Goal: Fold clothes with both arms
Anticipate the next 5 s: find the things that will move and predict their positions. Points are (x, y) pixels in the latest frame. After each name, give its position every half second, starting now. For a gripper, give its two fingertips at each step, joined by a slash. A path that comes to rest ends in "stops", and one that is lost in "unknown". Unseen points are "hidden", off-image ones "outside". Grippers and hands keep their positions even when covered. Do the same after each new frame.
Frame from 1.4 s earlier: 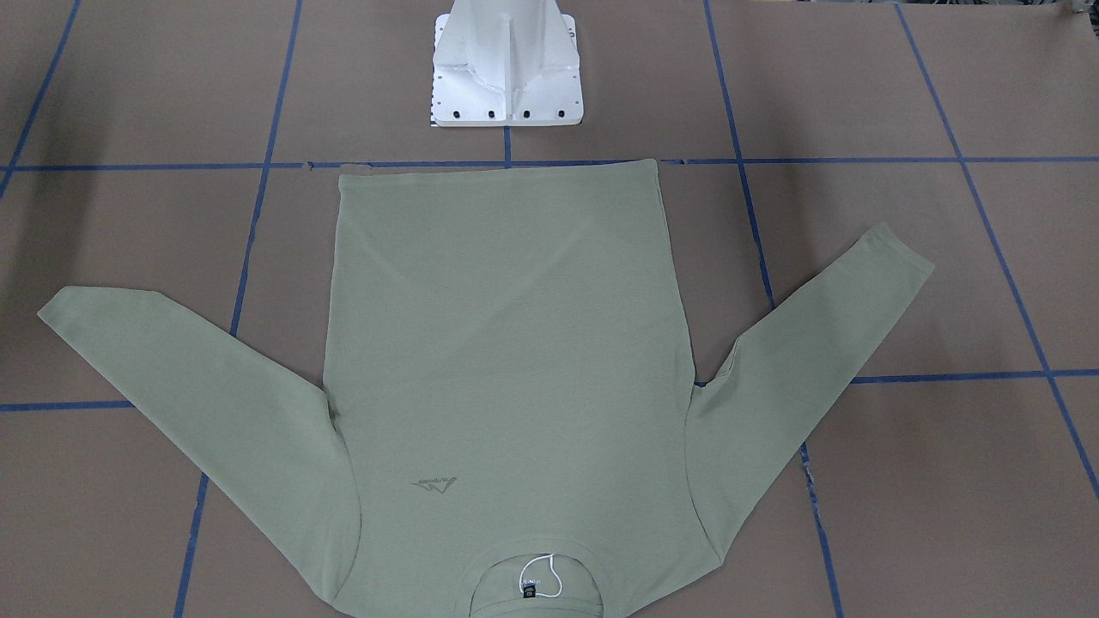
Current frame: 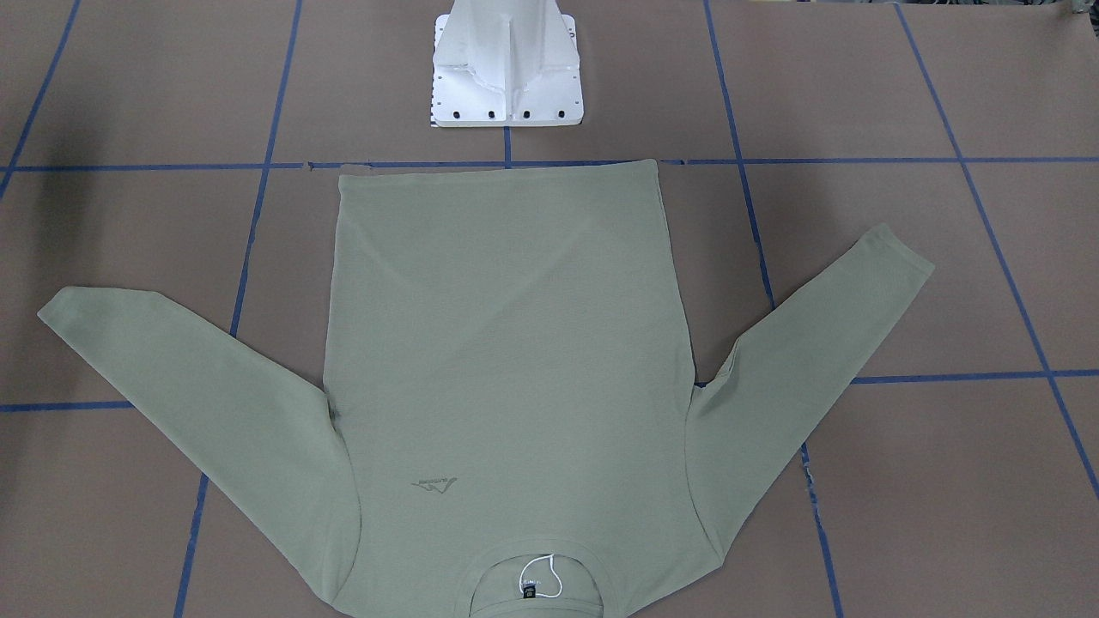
green long-sleeved shirt: (505, 400) (505, 400) (505, 400) (505, 400) (505, 400) (505, 400) (509, 401) (513, 402) (526, 403) (538, 403) (547, 401)
robot's left gripper: outside outside/(1083, 265) outside/(1079, 267) stops
robot's right gripper: outside (39, 273)/outside (71, 282)/(7, 298) (90, 290)/(29, 303) (93, 295)/(43, 306) (91, 301)/(72, 305) (99, 299)/(95, 300) (158, 328)/(155, 329) (278, 355)/(275, 356) (457, 364)/(453, 366) (592, 327)/(588, 329)

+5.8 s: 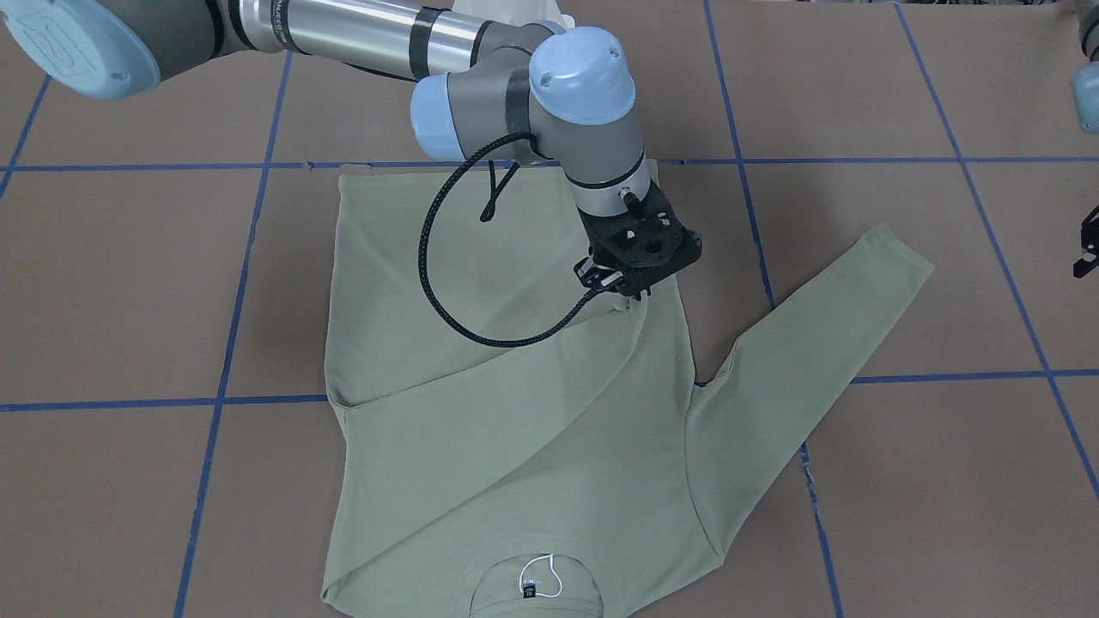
robot's left gripper: outside/(1081, 276) outside/(1082, 281) outside/(1081, 284) outside/(1066, 286) outside/(1064, 287) outside/(1063, 287) outside/(1064, 288) outside/(1064, 289) outside/(1065, 293) outside/(1052, 295) (1003, 275)/(950, 276)
robot's right gripper: (643, 295)/(640, 297) (653, 326)/(648, 329) (724, 275)/(683, 296) (716, 287)/(657, 312) (679, 333)/(621, 353) (676, 334)/(621, 354) (685, 316)/(631, 335) (689, 307)/(636, 327) (714, 280)/(660, 300) (703, 257)/(644, 275) (562, 267)/(494, 275)

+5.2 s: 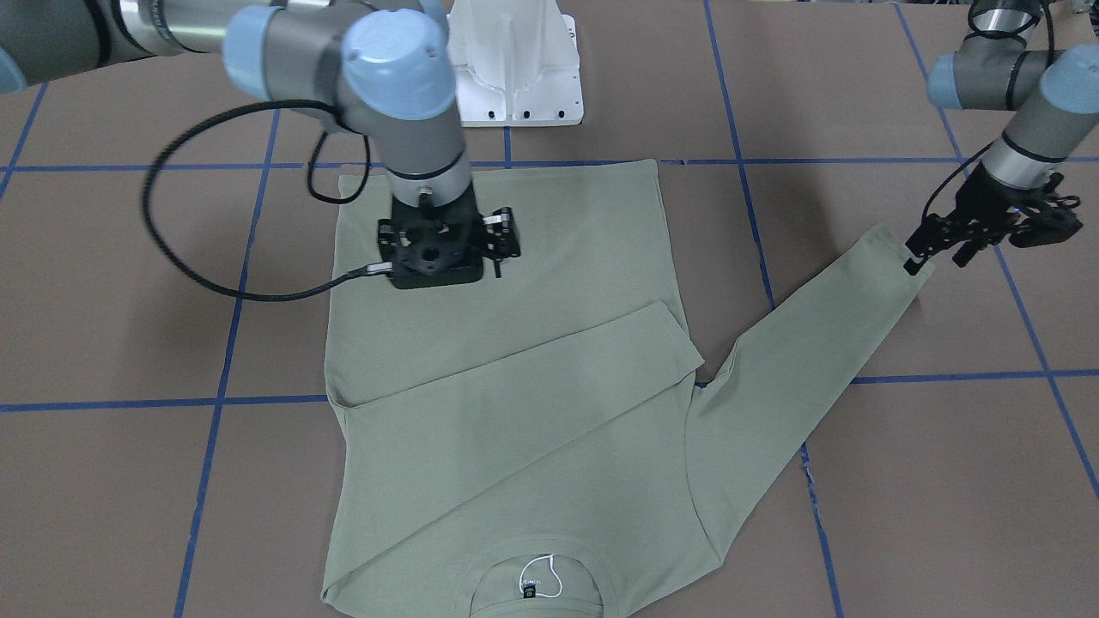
robot's left gripper: (952, 266)/(906, 273) (917, 243)/(877, 254) (925, 246)/(885, 258) (930, 249)/(890, 262) (924, 249)/(886, 261) (919, 252)/(890, 261) (902, 257)/(901, 258) (887, 251)/(885, 252) (843, 276)/(841, 276) (836, 362)/(834, 363) (751, 436)/(749, 437)
robot's right gripper: (486, 273)/(415, 281) (353, 271)/(278, 282) (316, 268)/(241, 280) (313, 268)/(238, 280) (312, 268)/(237, 280) (312, 268)/(236, 280) (312, 268)/(236, 280) (297, 264)/(221, 275) (228, 244)/(152, 253) (130, 237)/(52, 245) (98, 235)/(20, 241)

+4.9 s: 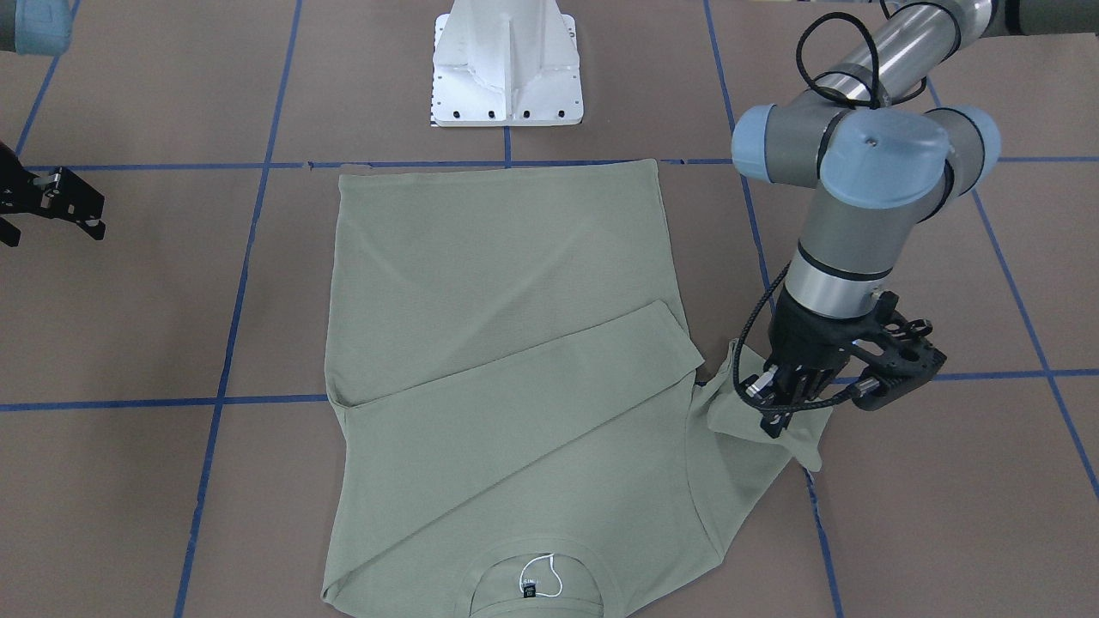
robot's left gripper: (771, 432)/(769, 433) (589, 420)/(587, 420) (450, 375)/(448, 375) (390, 328)/(388, 328) (377, 302)/(375, 302) (374, 297)/(362, 299) (381, 277)/(318, 281) (483, 252)/(417, 253) (583, 218)/(519, 214) (623, 193)/(559, 186) (638, 186)/(574, 176)
robot's right gripper: (100, 235)/(21, 241) (87, 242)/(10, 245) (79, 250)/(2, 251) (77, 253)/(0, 253) (77, 253)/(0, 253) (78, 256)/(2, 257) (82, 262)/(6, 264) (132, 263)/(60, 267) (260, 253)/(198, 257) (367, 281)/(305, 285) (386, 309)/(324, 313)

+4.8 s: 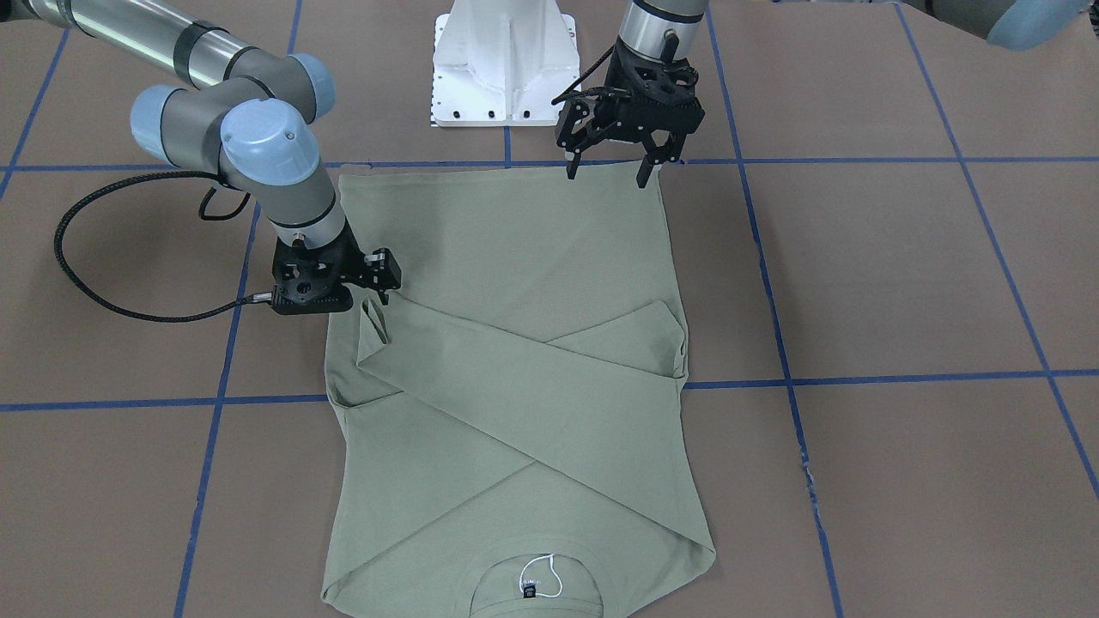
robot's left gripper: (637, 186)/(572, 178) (638, 185)/(574, 175) (638, 184)/(573, 175) (636, 183)/(572, 173) (633, 181)/(569, 171) (632, 180)/(567, 169) (634, 180)/(570, 170) (653, 187)/(590, 180) (675, 197)/(614, 190) stops
robot's right gripper: (383, 301)/(322, 305) (393, 320)/(331, 324) (391, 336)/(329, 340) (388, 344)/(326, 348) (370, 353)/(307, 357) (338, 350)/(273, 356) (334, 319)/(269, 327) (364, 248)/(304, 253) (373, 203)/(318, 205) (367, 198)/(313, 197) (363, 184)/(309, 184)

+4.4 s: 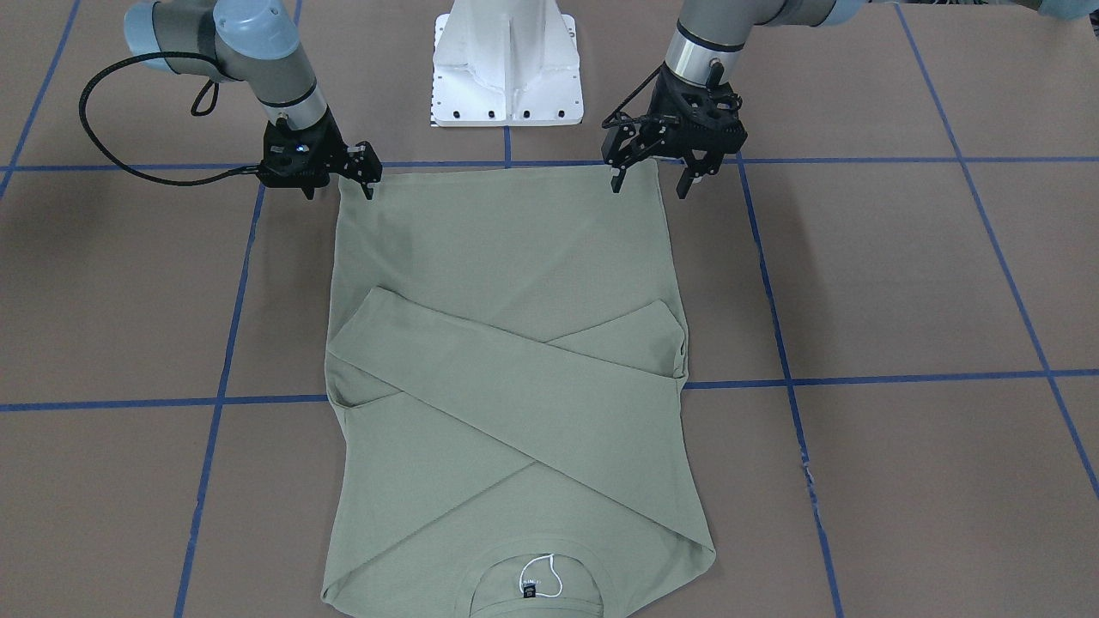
robot's left gripper: (677, 197)/(617, 191) (677, 194)/(617, 188) (677, 193)/(616, 187) (676, 193)/(616, 186) (672, 188)/(612, 181) (671, 185)/(611, 177) (672, 184)/(612, 176) (672, 184)/(612, 176) (681, 190)/(626, 190) (661, 162)/(612, 167) (667, 173)/(622, 180)
robot's right gripper: (369, 198)/(315, 198) (362, 188)/(309, 188) (368, 179)/(314, 179) (385, 177)/(332, 176) (385, 181)/(331, 180) (379, 184)/(327, 183) (366, 188)/(343, 187) (357, 186)/(355, 186) (366, 179)/(364, 179) (371, 172)/(369, 172) (373, 170)/(371, 170)

